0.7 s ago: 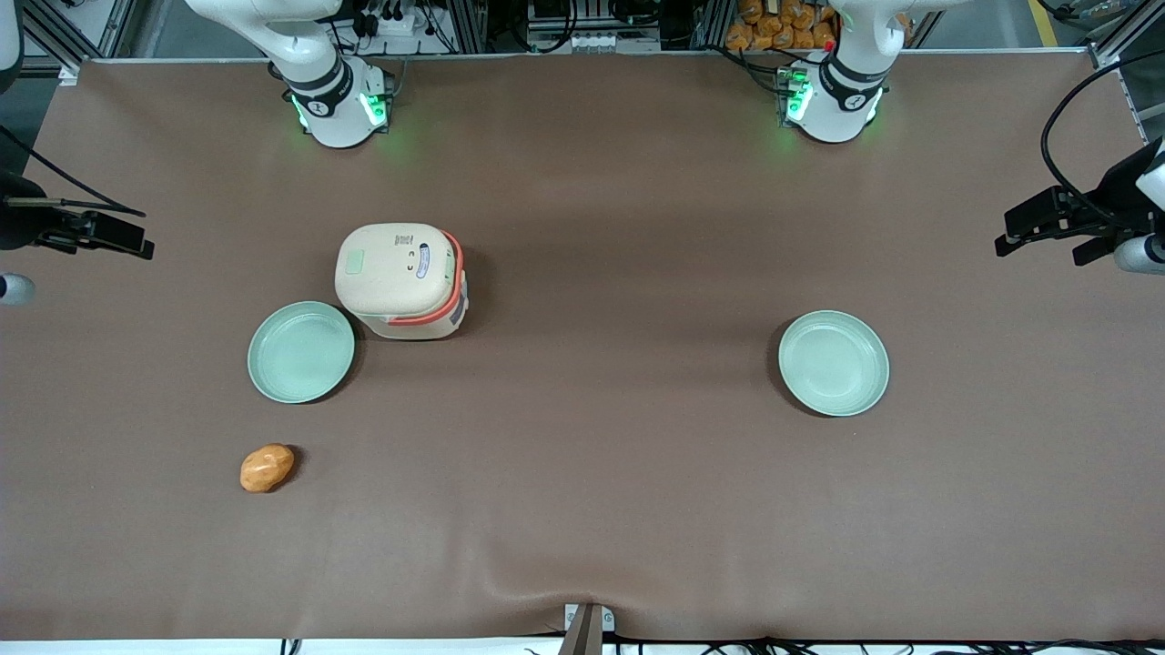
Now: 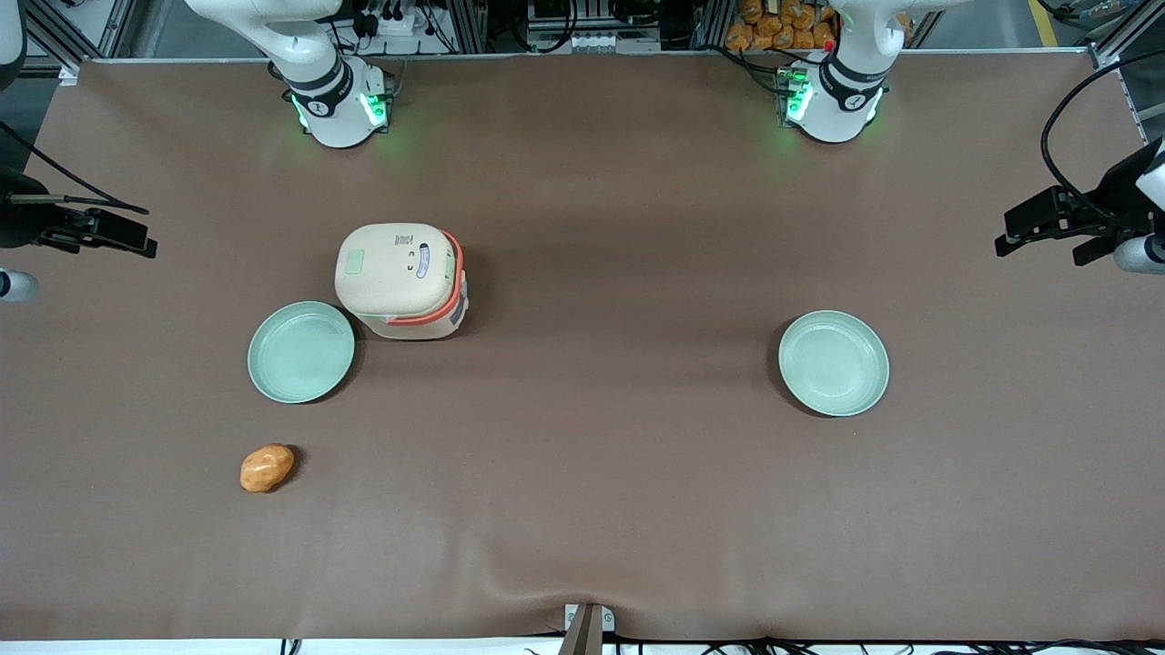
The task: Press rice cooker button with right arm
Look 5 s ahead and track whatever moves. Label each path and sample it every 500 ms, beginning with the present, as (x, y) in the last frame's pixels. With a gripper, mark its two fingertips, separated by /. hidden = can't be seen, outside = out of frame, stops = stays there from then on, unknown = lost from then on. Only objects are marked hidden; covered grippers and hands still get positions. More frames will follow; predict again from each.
gripper: (85, 247)/(154, 251) (93, 239)/(163, 241) (123, 241)/(192, 239) (224, 262)/(286, 252) (274, 278)/(324, 269) (321, 257)/(326, 256) (346, 254)/(347, 254) stops

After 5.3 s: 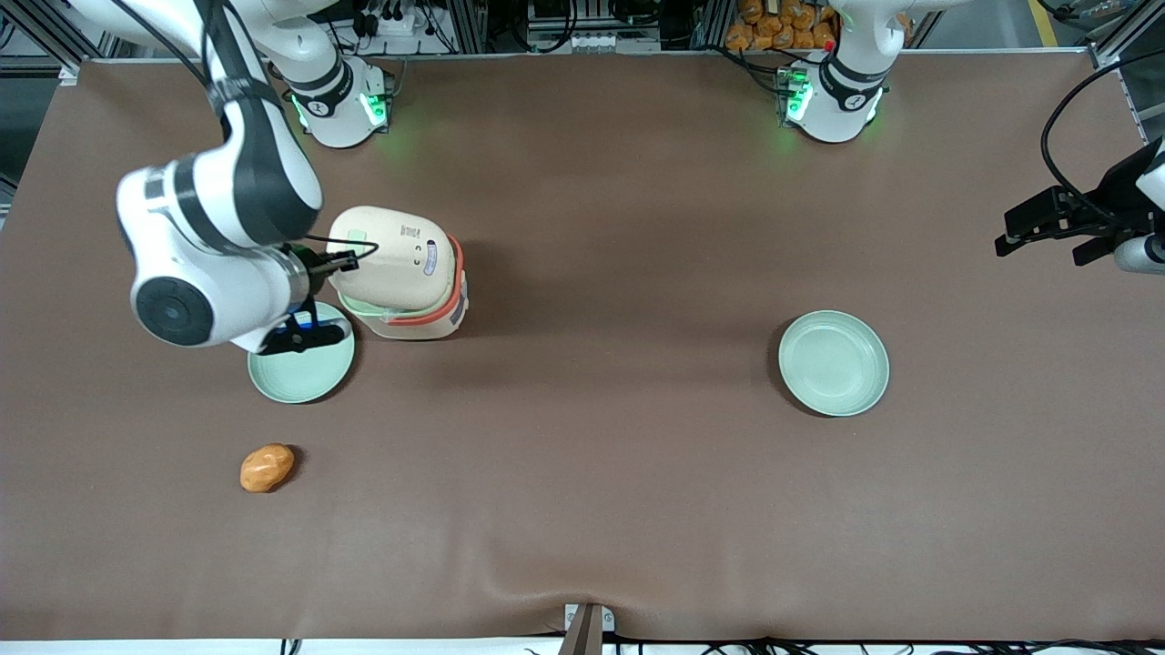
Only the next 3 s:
gripper: (336, 257)/(341, 256) (316, 238)/(339, 232) (276, 235)/(327, 223) (158, 231)/(229, 223) (75, 254)/(152, 245) (79, 258)/(153, 255) (70, 246)/(143, 248)

